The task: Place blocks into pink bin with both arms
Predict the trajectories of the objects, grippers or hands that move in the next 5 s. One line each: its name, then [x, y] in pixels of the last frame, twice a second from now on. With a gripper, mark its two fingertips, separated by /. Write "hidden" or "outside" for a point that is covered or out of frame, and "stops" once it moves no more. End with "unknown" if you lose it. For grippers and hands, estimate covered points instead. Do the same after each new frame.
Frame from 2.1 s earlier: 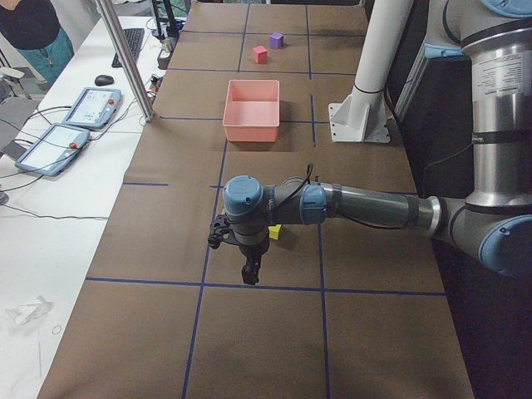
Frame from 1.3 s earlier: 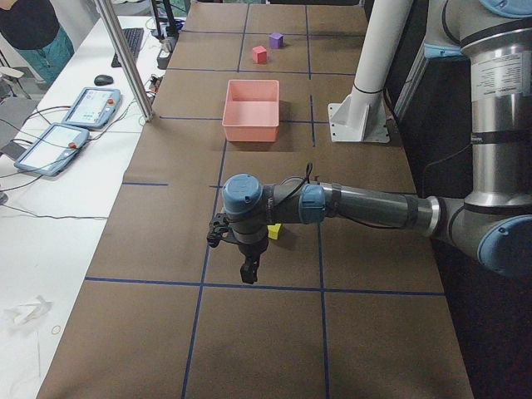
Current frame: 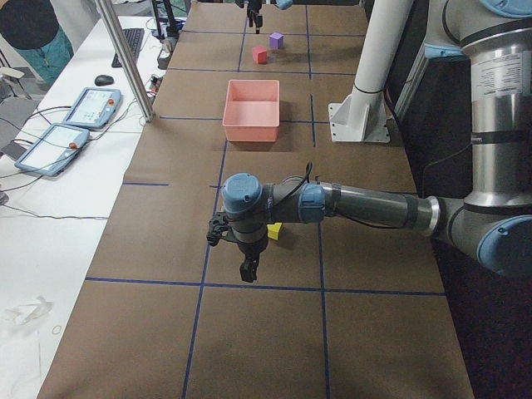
red block: [259, 55] [259, 55] [258, 55] [257, 55] [255, 55] [244, 56] [242, 70] [244, 88] [246, 105] stops
robot's left gripper: [253, 278]/[262, 250] [254, 278]/[262, 250] [254, 278]/[263, 250] [252, 277]/[261, 249] [224, 255]/[237, 229] [212, 231]/[226, 208] [220, 219]/[234, 198] [226, 209]/[239, 189] [230, 201]/[240, 182] [228, 194]/[242, 178] [226, 193]/[246, 183]
robot's right gripper: [260, 36]/[254, 29] [264, 47]/[257, 40] [266, 57]/[260, 50] [265, 60]/[260, 55] [254, 61]/[251, 56] [245, 63]/[244, 58] [245, 76]/[247, 70] [248, 88]/[252, 79] [244, 77]/[246, 66] [235, 60]/[236, 50] [236, 47]/[235, 38]

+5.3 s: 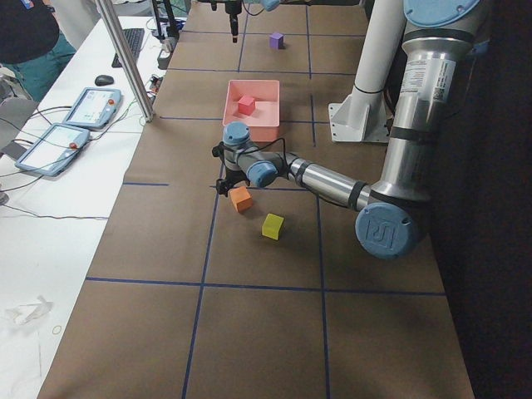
orange block: [241, 199] [241, 199] [241, 199] [240, 189] [238, 163] [236, 138] [238, 132] [240, 126] stops
robot's left gripper: [227, 195]/[247, 186] [230, 199]/[249, 189] [233, 201]/[252, 191] [234, 201]/[247, 194] [233, 186]/[243, 179] [231, 138]/[238, 129] [242, 106]/[246, 98] [247, 105]/[252, 92] stops
robot's right gripper: [237, 44]/[235, 35] [238, 43]/[237, 34] [239, 42]/[237, 34] [239, 42]/[238, 33] [242, 37]/[239, 28] [251, 27]/[246, 20] [262, 26]/[255, 19] [269, 27]/[262, 20] [277, 30]/[267, 25] [283, 36]/[272, 31] [285, 41]/[275, 36]

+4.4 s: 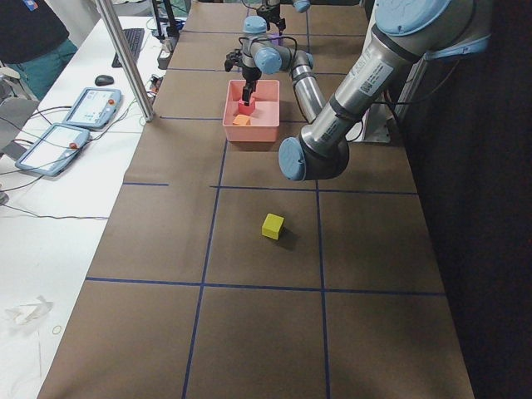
purple block: [276, 41] [275, 40] [272, 41] [266, 43] [263, 49] [264, 60] [265, 72] [265, 88] [262, 109] [260, 121] [260, 121]
robot's left gripper: [247, 106]/[253, 93] [246, 106]/[253, 92] [245, 109]/[252, 96] [233, 129]/[245, 116] [231, 157]/[246, 144] [241, 194]/[257, 180] [253, 213]/[269, 198] [256, 219]/[271, 203] [257, 230]/[270, 212] [259, 233]/[269, 213] [265, 233]/[274, 213]
robot's right gripper: [282, 35]/[271, 30] [285, 41]/[274, 36] [281, 44]/[273, 40] [273, 47]/[267, 43] [265, 46]/[262, 42] [263, 49]/[263, 44] [270, 73]/[272, 66] [269, 90]/[272, 80] [265, 80]/[267, 69] [267, 75]/[268, 64] [267, 75]/[268, 64]

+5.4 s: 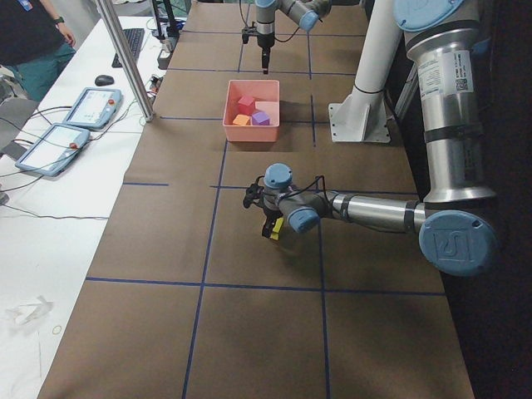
yellow block: [273, 227] [272, 221] [266, 185] [257, 136] [253, 98] [256, 83] [266, 106] stops
robot's left gripper: [268, 235]/[277, 215] [269, 230]/[275, 218] [262, 201]/[267, 189] [249, 142]/[253, 132] [251, 101]/[251, 92] [255, 88]/[255, 79] [255, 98]/[258, 85] [233, 127]/[242, 113] [202, 172]/[218, 157] [211, 246]/[226, 223] [234, 278]/[247, 251]
robot's right gripper: [267, 75]/[268, 64] [261, 68]/[261, 57] [251, 47]/[249, 38] [252, 27]/[247, 19] [259, 13]/[253, 5] [263, 9]/[256, 2] [266, 6]/outside outside outside stops

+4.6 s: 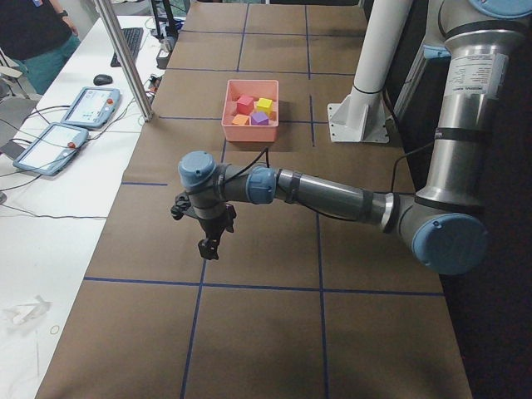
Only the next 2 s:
robot's left gripper: [216, 256]/[231, 232] [236, 281]/[248, 254] [237, 289]/[248, 261] stops

